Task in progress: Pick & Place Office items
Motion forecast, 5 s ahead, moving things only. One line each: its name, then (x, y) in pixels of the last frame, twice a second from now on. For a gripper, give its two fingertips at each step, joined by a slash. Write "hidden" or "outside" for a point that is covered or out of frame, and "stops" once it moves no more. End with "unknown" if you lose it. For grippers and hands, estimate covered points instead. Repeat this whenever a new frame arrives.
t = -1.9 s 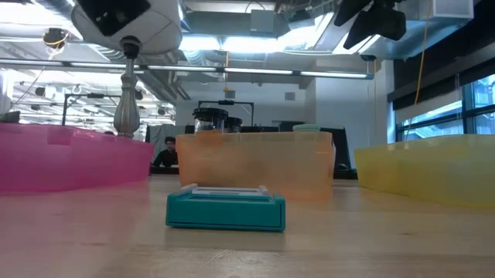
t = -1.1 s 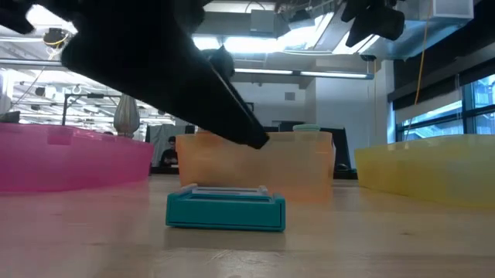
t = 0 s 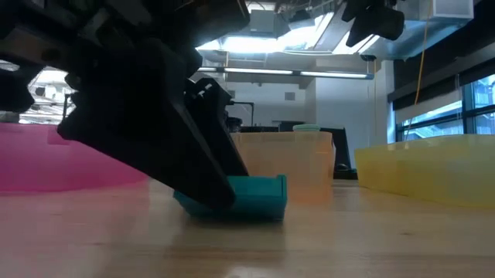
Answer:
teal plastic box: (230, 198) (232, 192) (238, 119) (157, 44) hidden hidden hidden hidden hidden hidden hidden
robot's left gripper: (246, 192)/(229, 204) (234, 203)/(221, 218) (246, 126)/(244, 123) (143, 33)/(141, 27) (82, 124)/(85, 122) (66, 151)/(70, 150) (71, 166)/(74, 165) (69, 165)/(73, 163) (104, 111)/(106, 100) (180, 61)/(185, 16) (241, 81)/(246, 52)
robot's right gripper: (345, 21)/(349, 46) (346, 21)/(349, 45) (346, 21)/(349, 45) (345, 22)/(348, 46) (341, 23)/(348, 47) (335, 25)/(346, 48) (335, 26)/(346, 48) (334, 27)/(345, 48) (334, 27)/(345, 48) (335, 28)/(344, 48) (341, 25)/(345, 47)

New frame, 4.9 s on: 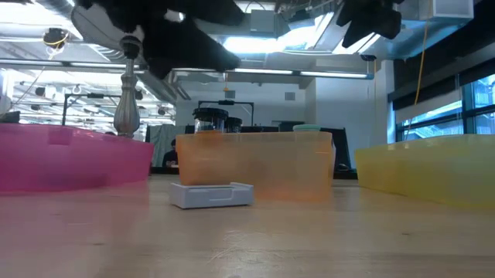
white plastic box: (212, 195) (212, 195) (212, 195) (222, 173) (195, 76) (96, 44) hidden hidden hidden hidden hidden
robot's left gripper: (238, 65)/(241, 25) (217, 138)/(228, 126) (196, 199)/(211, 209) (198, 205)/(207, 211) (199, 77)/(206, 64) (81, 44)/(88, 41) (26, 109)/(32, 109) outside/(7, 159) outside/(8, 159) (49, 83)/(59, 68) (64, 45)/(93, 15)
robot's right gripper: (340, 26)/(345, 47) (343, 26)/(345, 46) (344, 25)/(345, 46) (344, 25)/(345, 46) (345, 24)/(345, 45) (344, 24)/(346, 46) (341, 23)/(348, 47) (345, 15)/(357, 43) (345, 15)/(356, 43) (347, 15)/(354, 42) (347, 20)/(350, 41)

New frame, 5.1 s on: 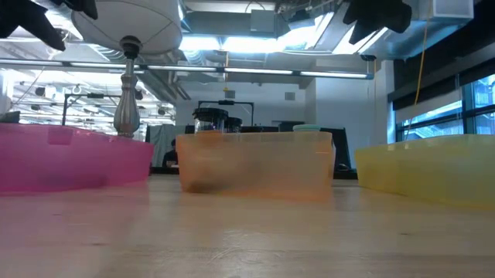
robot's left gripper: (63, 48)/(93, 20) (68, 50)/(97, 21) (123, 19)/outside (114, 12)/outside outside/(56, 59) outside outside outside outside outside outside/(0, 172)

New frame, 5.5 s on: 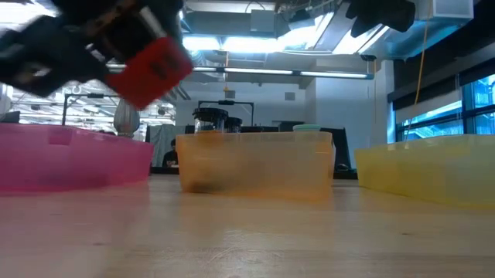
red box: (149, 73) hidden hidden hidden (261, 2) (254, 2) hidden hidden hidden hidden (355, 23)
robot's left gripper: (139, 107)/(186, 70) (234, 36)/outside outside outside (257, 7)/outside (253, 10)/outside outside outside outside outside (287, 2)/outside
robot's right gripper: (350, 18)/(353, 36) (349, 17)/(353, 35) (349, 17)/(353, 35) (339, 6)/(346, 28) outside outside outside outside outside outside (372, 27)/(370, 31)

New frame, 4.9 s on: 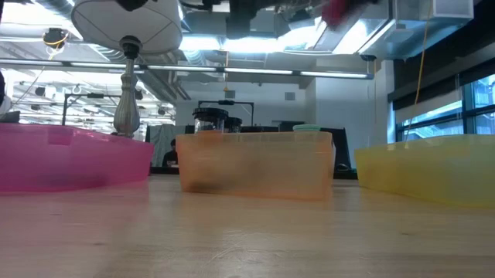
red box: (339, 9) (410, 76) (428, 122) (435, 132) (436, 141) hidden hidden hidden hidden hidden hidden
robot's left gripper: outside (288, 0)/outside (288, 0)/outside (287, 2)/outside (287, 2)/outside (288, 1)/outside (288, 1)/outside outside outside outside outside
robot's right gripper: (342, 13)/(340, 18) (424, 93)/(422, 92) (440, 132)/(432, 125) (444, 146)/(435, 138) (446, 157)/(437, 148) (462, 169)/(449, 156) (453, 98)/(437, 98) outside outside outside outside

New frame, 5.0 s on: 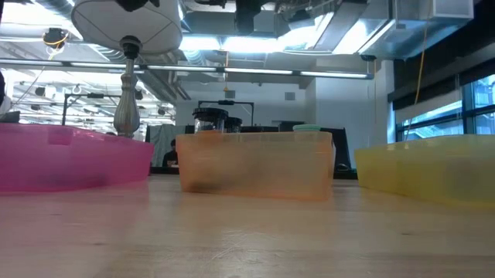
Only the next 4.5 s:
clear jar with black lid: hidden hidden hidden (374, 88) (286, 96) (297, 114) (306, 131) (306, 138) (309, 145) (308, 148)
robot's right gripper: outside outside outside (383, 55)/(394, 64) (292, 82)/(305, 92) (297, 92)/(304, 100) (314, 115)/(317, 119) (309, 123)/(311, 126) (311, 127)/(313, 130) (318, 92)/(316, 97)

